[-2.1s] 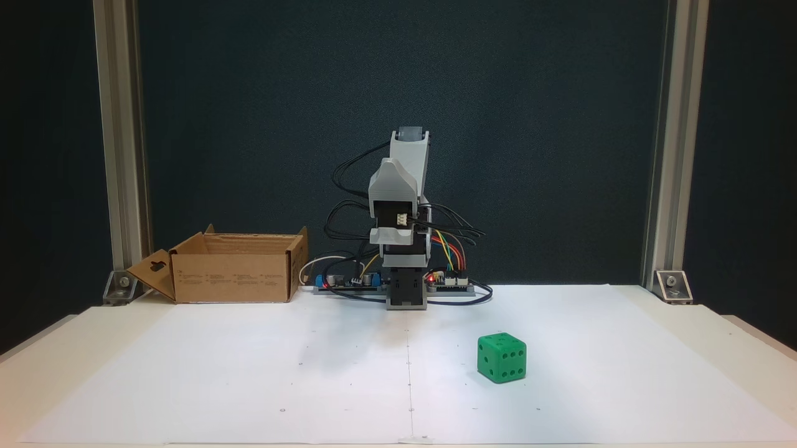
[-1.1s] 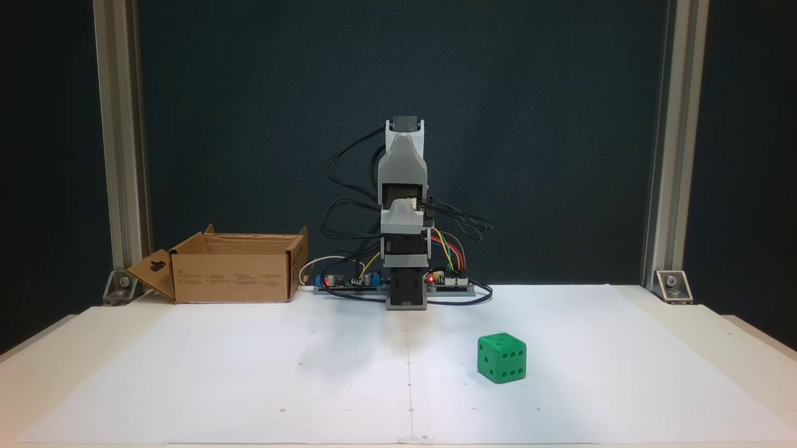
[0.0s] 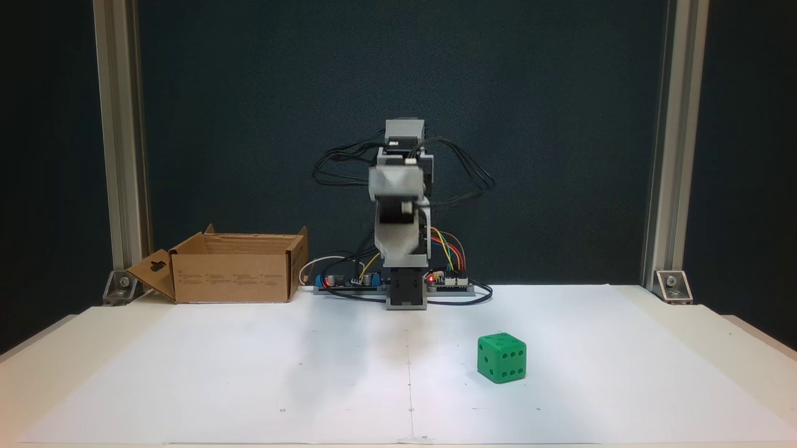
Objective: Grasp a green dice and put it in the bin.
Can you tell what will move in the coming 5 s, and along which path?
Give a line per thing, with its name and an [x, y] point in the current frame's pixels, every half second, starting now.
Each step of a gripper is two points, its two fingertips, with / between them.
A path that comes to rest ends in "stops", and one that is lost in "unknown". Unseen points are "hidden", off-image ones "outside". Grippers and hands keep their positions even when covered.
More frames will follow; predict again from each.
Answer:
gripper: [394, 144]/[400, 203] [415, 169]/[418, 226] [397, 162]/[406, 211] [447, 183]/[444, 215] [472, 224]/[462, 244] [492, 248]/[476, 259] [503, 279]/[483, 279] [511, 283]/[486, 284] [525, 293]/[496, 295] [534, 299]/[504, 302] [538, 316]/[506, 316]

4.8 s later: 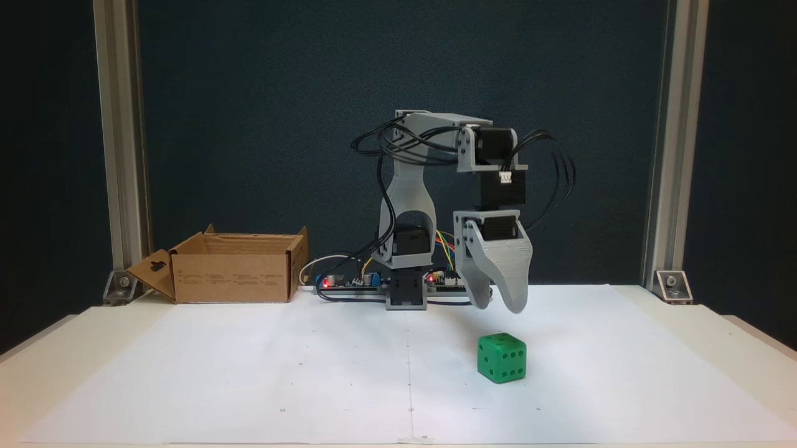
green dice: [502, 357] [502, 357] [502, 357] [502, 357] [502, 357] [501, 357] [500, 357] [471, 302] [407, 222] [282, 192] [232, 183]
gripper: [537, 306]/[506, 307] [541, 326]/[509, 326] [540, 340]/[508, 336] [543, 359]/[509, 351] [544, 373]/[511, 364] [536, 376]/[511, 369] [526, 383]/[508, 378] [511, 337]/[494, 340] [442, 204]/[436, 225] [285, 163]/[295, 187] [202, 162]/[212, 178]

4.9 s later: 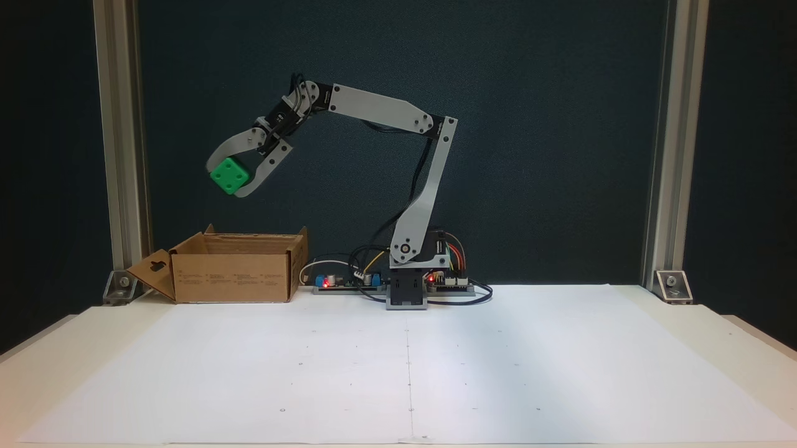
green dice: [229, 175] [242, 215] [242, 234] hidden hidden hidden hidden hidden hidden hidden hidden
gripper: [186, 158]/[200, 177] [218, 203]/[227, 216] [218, 238]/[230, 248] [192, 201]/[215, 223] [142, 98]/[164, 137] [218, 11]/[230, 75] outside/[343, 64] [342, 24]/[340, 91] [348, 80]/[346, 147] [372, 60]/[366, 120] [382, 77]/[375, 132]

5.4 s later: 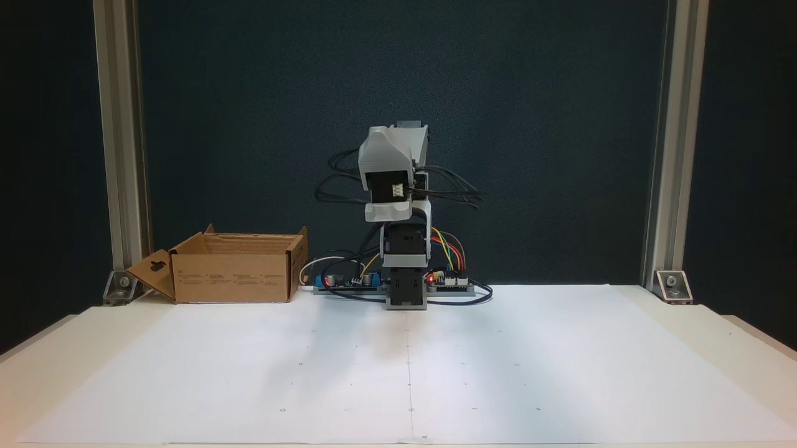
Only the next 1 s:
gripper: [389, 98]/[386, 154] [390, 147]/[392, 205] [394, 169]/[396, 226]

